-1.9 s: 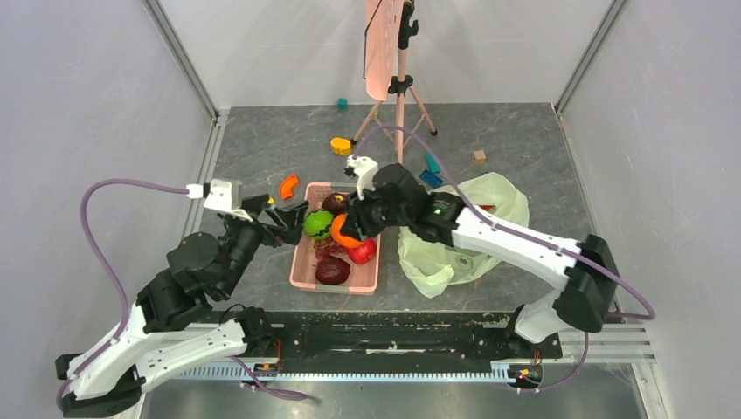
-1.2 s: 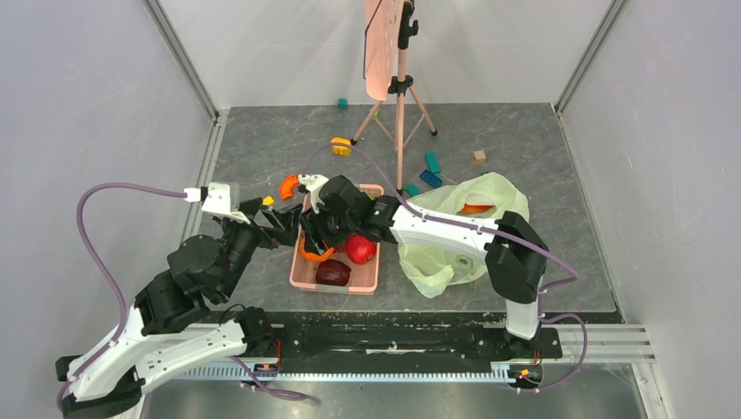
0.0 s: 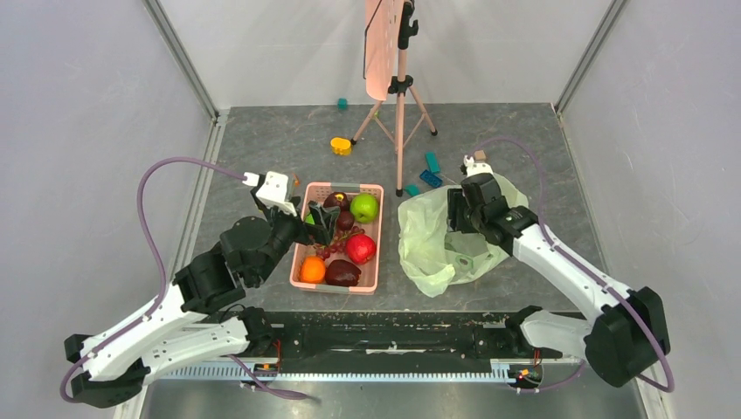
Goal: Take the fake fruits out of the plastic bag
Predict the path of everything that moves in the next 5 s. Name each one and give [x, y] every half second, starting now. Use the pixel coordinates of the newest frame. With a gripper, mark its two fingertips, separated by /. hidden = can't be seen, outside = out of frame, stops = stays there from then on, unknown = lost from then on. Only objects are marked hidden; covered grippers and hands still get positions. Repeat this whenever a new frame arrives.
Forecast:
light green plastic bag: [461, 234] [470, 227] [462, 221] [460, 233] [463, 243] [471, 247] [481, 258] [482, 261] [480, 261] [479, 262] [474, 265]
robot's left gripper: [302, 198]/[338, 207] [301, 199]/[337, 208] [310, 198]/[346, 209] [323, 197]/[359, 208] [384, 191]/[415, 203] [405, 195]/[433, 204] [419, 245]/[445, 259] [417, 249]/[442, 265] [422, 225]/[449, 234] [439, 225]/[449, 228] [422, 246]/[422, 246]
robot's right gripper: [449, 220]/[468, 219] [457, 216]/[478, 219] [435, 215]/[454, 215] [435, 251]/[449, 247] [462, 241]/[479, 241] [476, 232]/[492, 236] [487, 226]/[504, 232] [481, 223]/[498, 228] [484, 234]/[498, 239] stops

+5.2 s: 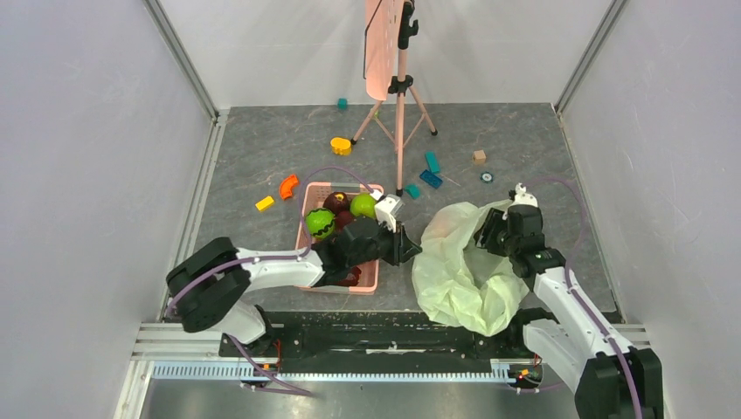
robot's left gripper: [417, 246]/[421, 248] [415, 207]/[439, 212] [425, 216]/[446, 219] [442, 220]/[442, 220] [444, 220]/[444, 220] [441, 220]/[441, 220] [442, 223]/[442, 223] [436, 223]/[436, 223] [444, 216]/[444, 216] [463, 206]/[463, 206] [460, 213]/[460, 213]
robot's right gripper: [475, 235]/[490, 239] [454, 233]/[472, 236] [451, 231]/[467, 234] [444, 229]/[462, 232] [440, 223]/[458, 226] [442, 220]/[450, 221] [467, 222]/[475, 223] [482, 215]/[493, 216] [462, 237]/[474, 237] [462, 240]/[481, 243] [453, 249]/[478, 254]

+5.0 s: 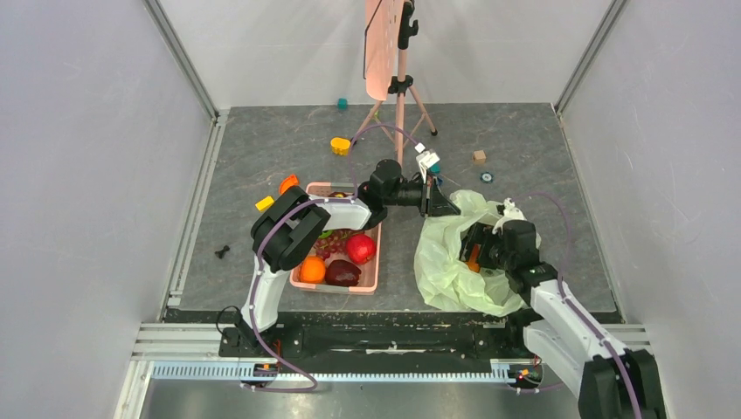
orange-red mango: [475, 259] [472, 262] [479, 249] [489, 243] [494, 235] [452, 235] [382, 246] [350, 249] [346, 249] stops
robot's left gripper: [460, 212]/[460, 212] [456, 219]/[456, 219] [450, 221]/[450, 221] [444, 217]/[447, 219] [418, 189]/[440, 196] [331, 204]/[361, 208] [278, 227]/[310, 227] [265, 236]/[298, 235] [269, 235]/[302, 234] [273, 225]/[305, 225] [275, 224]/[309, 225]
robot's right gripper: [454, 248]/[479, 252] [458, 247]/[473, 249] [470, 222]/[486, 224] [480, 212]/[497, 214] [483, 201]/[501, 202] [432, 207]/[448, 204] [355, 228]/[369, 221] [322, 241]/[341, 227] [345, 215]/[373, 198] [465, 187]/[501, 191] [495, 197]/[531, 209]

